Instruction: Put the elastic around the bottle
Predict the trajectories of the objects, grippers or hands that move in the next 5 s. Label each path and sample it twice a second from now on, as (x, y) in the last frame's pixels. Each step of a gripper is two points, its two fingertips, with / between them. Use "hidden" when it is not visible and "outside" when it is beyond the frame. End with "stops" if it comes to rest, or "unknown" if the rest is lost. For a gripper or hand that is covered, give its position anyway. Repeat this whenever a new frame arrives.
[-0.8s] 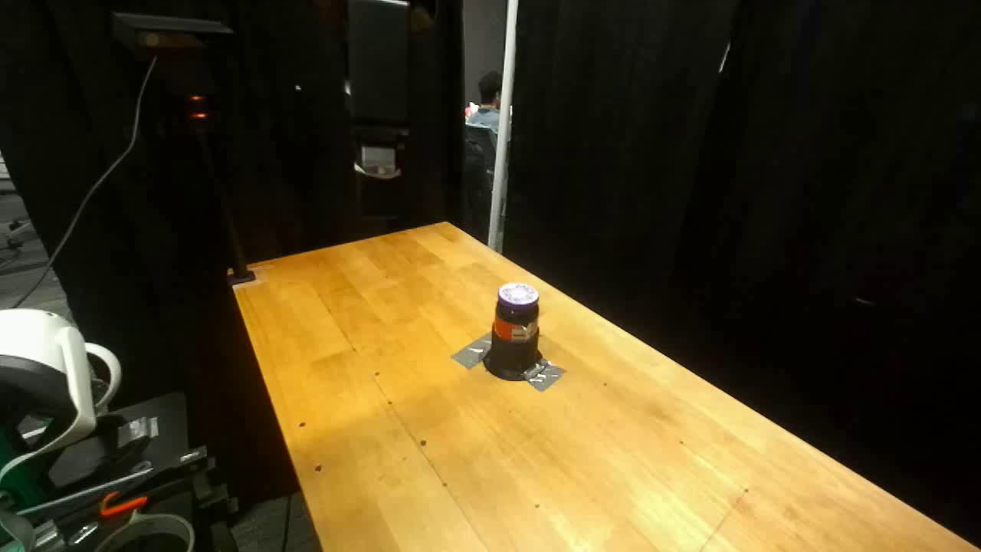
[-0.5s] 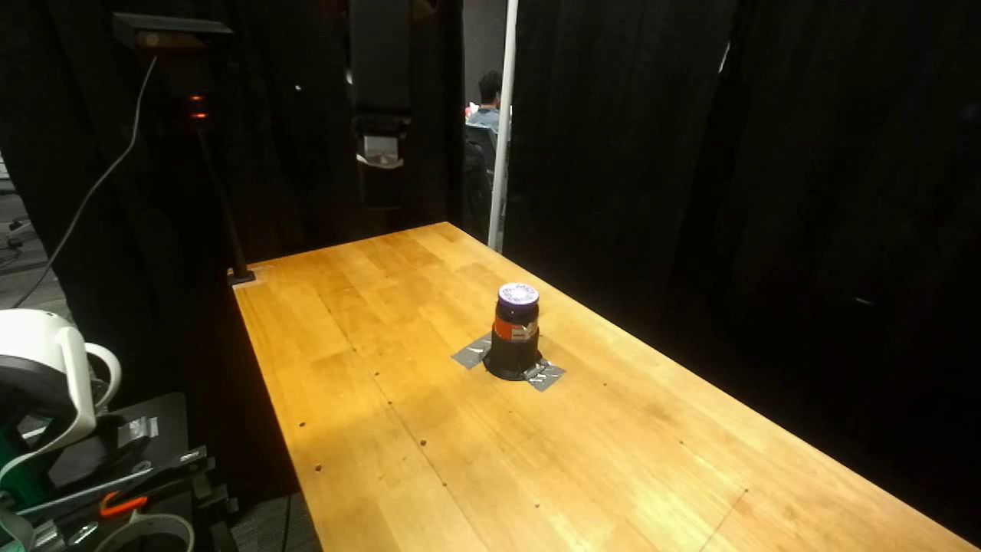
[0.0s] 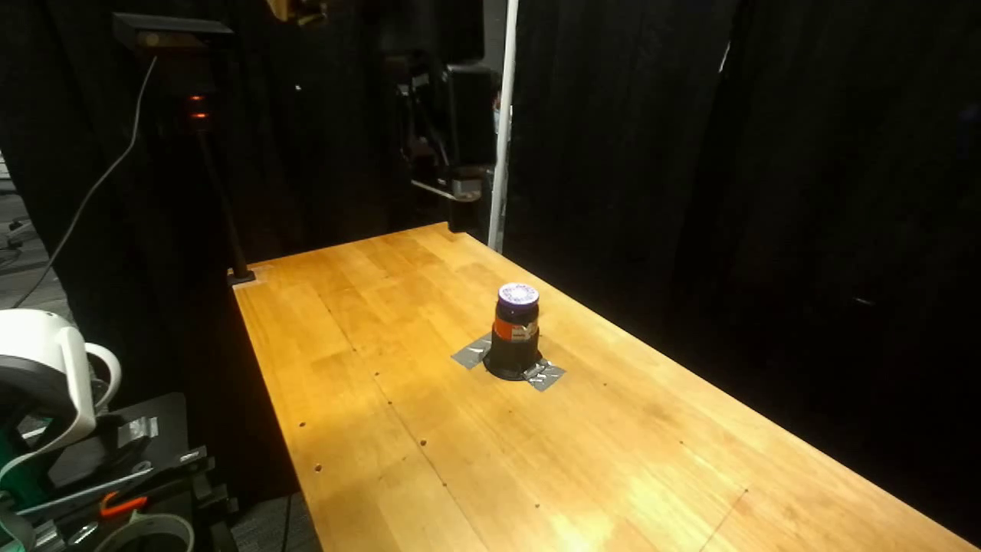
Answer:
thin elastic band: (444, 190) (505, 242) (515, 251) (521, 259) (526, 274) (529, 290) (526, 297) (514, 301) (505, 311) (506, 321) (510, 320)
gripper: (465, 232)/(430, 211) (534, 274)/(486, 249) (544, 282)/(499, 256) (542, 286)/(499, 262) (545, 302)/(503, 280) (546, 316)/(505, 293) (544, 321)/(502, 299) (536, 324)/(492, 303) (520, 339)/(477, 317) (507, 346)/(485, 335) (499, 349)/(492, 345)

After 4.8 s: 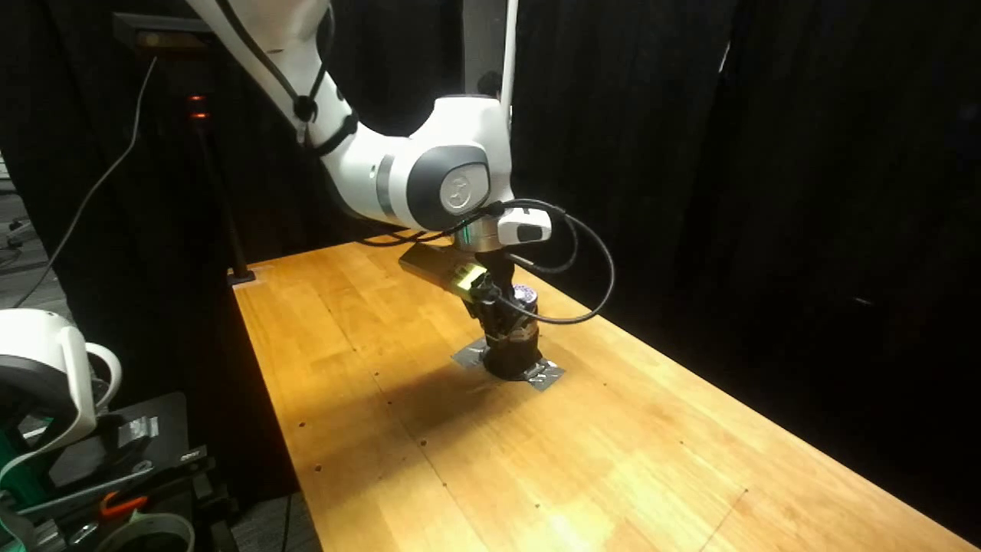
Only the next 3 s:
gripper: (500, 346)/(492, 342) (502, 345)/(493, 340) (504, 326)/(496, 321) (481, 326)/(473, 321) (477, 316)/(471, 310) (486, 303)/(479, 298) (495, 334)/(472, 319)

